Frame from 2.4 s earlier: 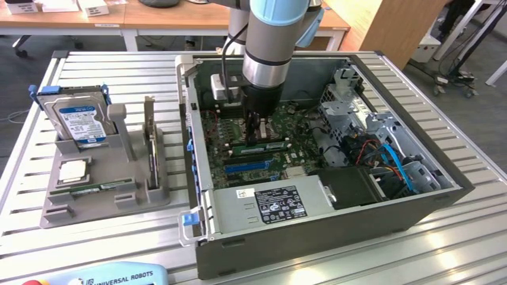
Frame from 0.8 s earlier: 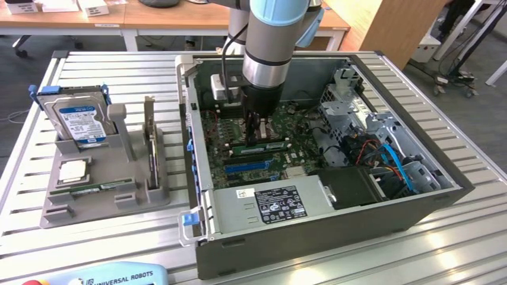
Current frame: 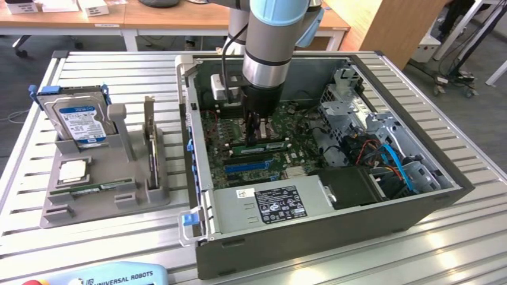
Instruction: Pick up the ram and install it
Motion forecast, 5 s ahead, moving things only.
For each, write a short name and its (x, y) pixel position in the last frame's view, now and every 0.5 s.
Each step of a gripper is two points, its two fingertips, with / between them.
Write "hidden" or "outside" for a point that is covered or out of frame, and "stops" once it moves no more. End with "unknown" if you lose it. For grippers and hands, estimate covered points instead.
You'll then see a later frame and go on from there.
gripper: (250, 145)/(250, 145) (250, 145)/(250, 145) (250, 145)/(250, 145) (250, 143)/(250, 143) (251, 141)/(251, 141) (251, 138)/(251, 138) (252, 135)/(252, 135) (252, 135)/(252, 135) (256, 134)/(256, 134) (260, 134)/(260, 134) (264, 134)/(264, 134)

